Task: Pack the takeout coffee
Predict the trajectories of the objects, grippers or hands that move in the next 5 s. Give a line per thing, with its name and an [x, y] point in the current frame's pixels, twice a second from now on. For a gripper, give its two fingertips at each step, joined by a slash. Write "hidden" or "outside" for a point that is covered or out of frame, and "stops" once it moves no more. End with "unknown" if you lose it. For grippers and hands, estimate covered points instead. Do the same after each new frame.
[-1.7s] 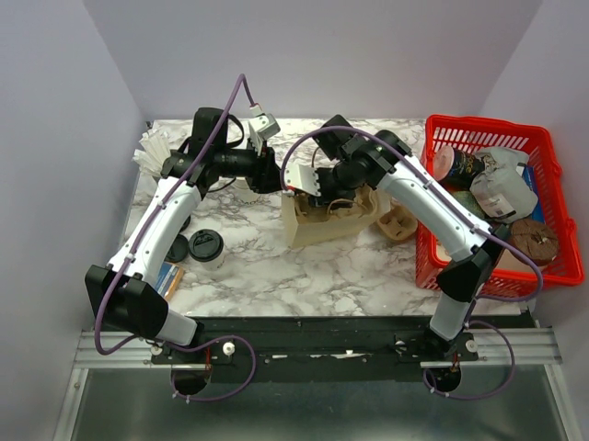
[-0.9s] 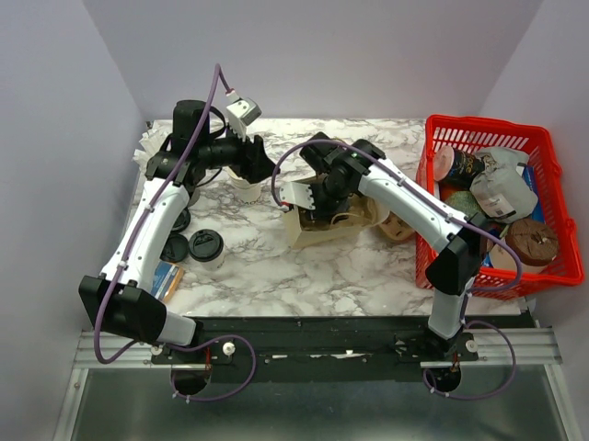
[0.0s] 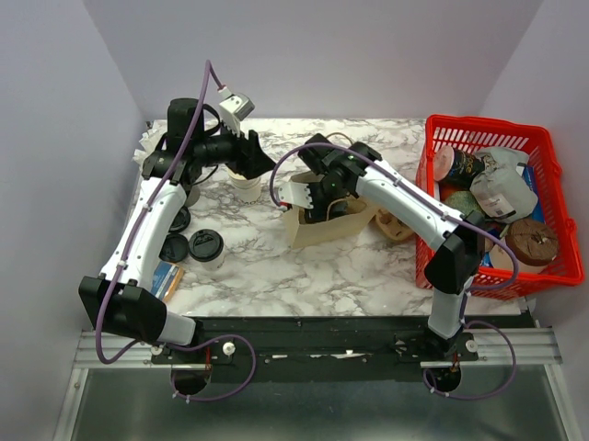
brown paper bag: [329, 210] [329, 208] [327, 201] [326, 199] [322, 205] [321, 221] [324, 219] [328, 217] [330, 214] [332, 208] [333, 202]
brown pulp cup carrier: [329, 218] hidden hidden hidden hidden [309, 213] hidden hidden hidden hidden hidden
robot's left gripper: [262, 152]/[276, 164] [261, 148]/[276, 160] [283, 141]/[293, 159] [305, 147]/[314, 161] [315, 156]/[315, 156] [307, 223]/[307, 223] [311, 200]/[311, 200] [314, 158]/[322, 181] [278, 143]/[288, 174] [307, 188]/[304, 215] [318, 190]/[318, 190]
robot's right gripper: [331, 221]/[327, 204] [327, 202]/[325, 180] [337, 166]/[347, 139] [341, 203]/[347, 178] [353, 181]/[367, 158] [372, 153]/[395, 137] [368, 150]/[391, 133] [367, 142]/[390, 123] [353, 178]/[366, 153] [352, 188]/[358, 165] [344, 168]/[344, 168]

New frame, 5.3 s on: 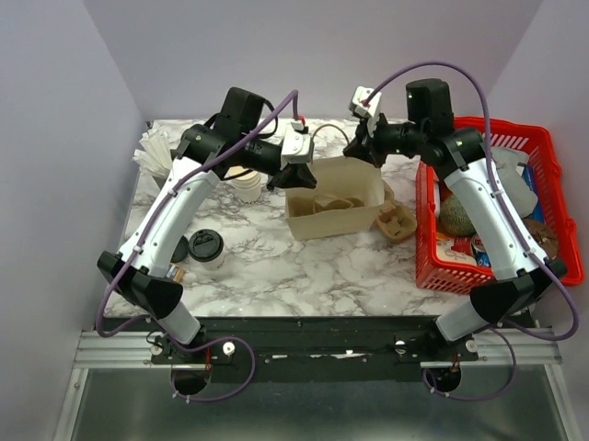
brown paper bag: [334, 198] [337, 178] [332, 184] [332, 196] stops
brown pulp cup carrier: [332, 210] [336, 187] [329, 195] hidden hidden hidden hidden hidden hidden hidden hidden
white coffee cup with black lid: [208, 249] [208, 249] [208, 249] [208, 249] [208, 249] [208, 249] [208, 249] [208, 249] [209, 248] [211, 246] [217, 241]
robot's left gripper: [317, 184]/[317, 186] [309, 171]/[307, 203] [270, 105]/[287, 140] [245, 100]/[271, 132] [210, 201]/[228, 230] [209, 220]/[217, 249] [203, 218]/[216, 243] [168, 222]/[195, 237] [166, 261]/[173, 261] [188, 258]/[193, 258] [194, 243]/[201, 243]
robot's right gripper: [345, 151]/[345, 151] [345, 136]/[345, 136] [342, 135]/[342, 135] [336, 132]/[354, 111] [345, 145]/[361, 117] [341, 159]/[351, 131] stops

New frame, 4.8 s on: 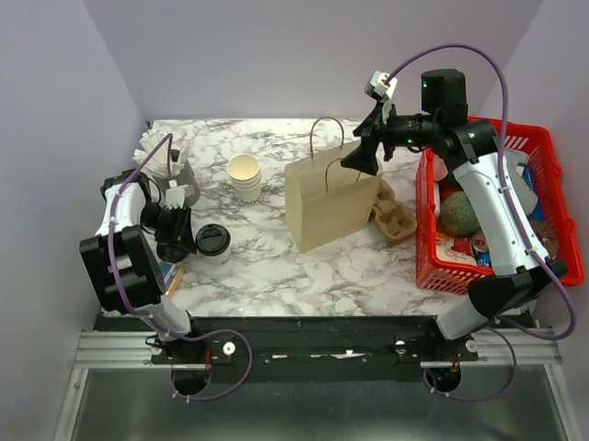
robot's left gripper: [191, 251]/[198, 250] [191, 239]/[204, 238] [168, 223]/[196, 230] [191, 212]/[218, 222] [194, 217]/[221, 228] [195, 222]/[222, 232] [198, 225]/[224, 234] stops

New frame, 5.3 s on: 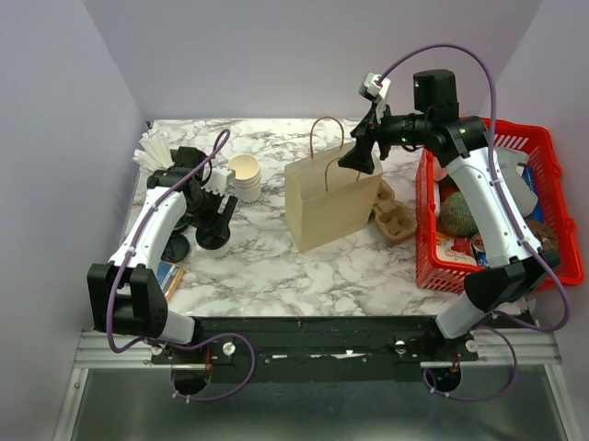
brown paper bag: [332, 196] [332, 196] [332, 196] [332, 196] [332, 196] [332, 196] [331, 197] [317, 207] [315, 195] [315, 188] [319, 195]
brown pulp cup carrier: hidden hidden hidden hidden hidden hidden hidden [315, 217] [316, 204] [319, 195] [321, 199]
white coffee cup with black lid: [214, 239] [214, 239] [214, 239] [216, 238] [227, 231] [231, 208] [234, 184] [236, 164] [247, 157] [260, 156] [281, 178]
robot's left gripper: [202, 226]/[226, 236] [201, 226]/[226, 235] [202, 226]/[226, 235] [205, 225]/[227, 236] [215, 215]/[233, 232] [216, 211]/[234, 229] [214, 186]/[233, 206] [213, 150]/[235, 172] [213, 137]/[237, 161] [237, 144]/[255, 172] [265, 165]/[273, 197]
robot's right gripper: [339, 162]/[350, 135] [339, 162]/[350, 135] [339, 162]/[350, 135] [351, 131]/[366, 103] [350, 144]/[356, 112] [334, 156]/[334, 134] [334, 151]/[334, 151] [324, 187]/[324, 187] [328, 155]/[328, 155] [327, 159]/[327, 159] [324, 167]/[324, 167]

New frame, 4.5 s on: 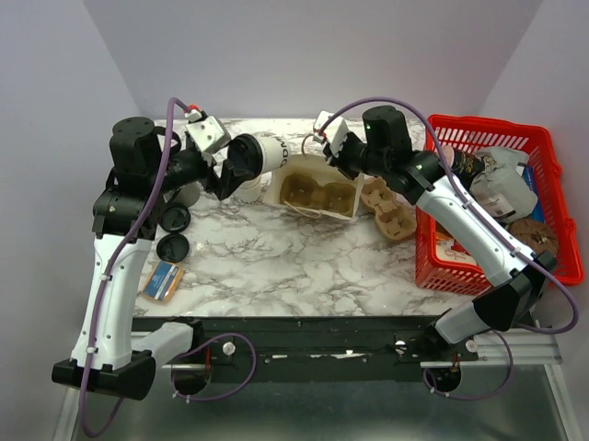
brown paper bag: [315, 187] [319, 195] [320, 203] [318, 212] [317, 212] [313, 213] [309, 215] [309, 214] [310, 211] [311, 207] [312, 205]
brown pulp cup carrier: [318, 195] [321, 199] [321, 203] [318, 209] [316, 209] [312, 211] [308, 214] [308, 214] [308, 212] [308, 209] [309, 206]
white coffee cup with black lid: [259, 154] [280, 177] [291, 194] [286, 202] [286, 206] [288, 207] [289, 207] hidden hidden hidden hidden
robot's left gripper: [235, 143]/[254, 171] [263, 163]/[271, 195] [279, 181]/[278, 214] [275, 189]/[272, 222] [283, 194]/[274, 225] [287, 197]/[278, 227] [290, 202]/[279, 230] [291, 201]/[277, 226] [287, 209]/[275, 233] [287, 197]/[277, 222] [292, 197]/[282, 222]
robot's right gripper: [327, 158]/[327, 158] [324, 167]/[324, 167] [324, 193]/[324, 193] [320, 187]/[320, 187] [315, 186]/[315, 186] [312, 189]/[312, 189] [311, 188]/[311, 188] [309, 187]/[309, 187] [306, 185]/[306, 185] [306, 190]/[306, 190] [302, 190]/[302, 190]

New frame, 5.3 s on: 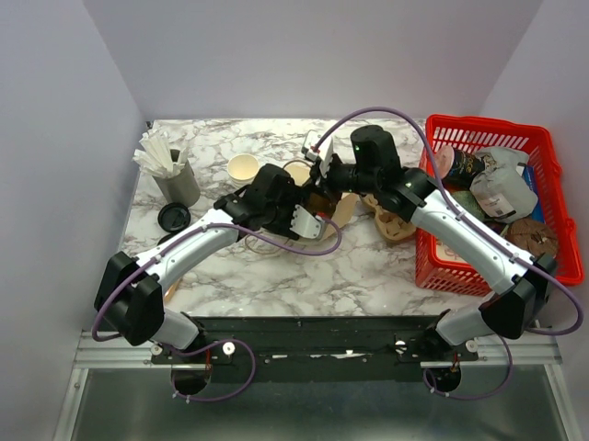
brown paper bag: [314, 204] [313, 203] [313, 203] [316, 202] [315, 199] [312, 200] [309, 205] [307, 202] [305, 196] stops
brown pulp cup carrier: [309, 204] [310, 203] [310, 203] [311, 203] [311, 200] [311, 199] [312, 199] [312, 196] [311, 191] stops
robot's left gripper: [293, 192]/[286, 217] [292, 192]/[285, 217] [290, 194]/[282, 220] [297, 193]/[289, 217] [298, 188]/[293, 212] [289, 191]/[285, 217] [291, 196]/[286, 222] [297, 188]/[291, 213] [293, 182]/[290, 207] stops
robot's right gripper: [302, 187]/[302, 187] [306, 183]/[306, 183] [305, 187]/[305, 187] [306, 187]/[306, 187] [305, 185]/[305, 185] [303, 182]/[303, 182] [303, 184]/[305, 181] [311, 177]/[319, 166] [323, 161]/[329, 144] [358, 188]/[365, 162] [332, 236]/[328, 215]

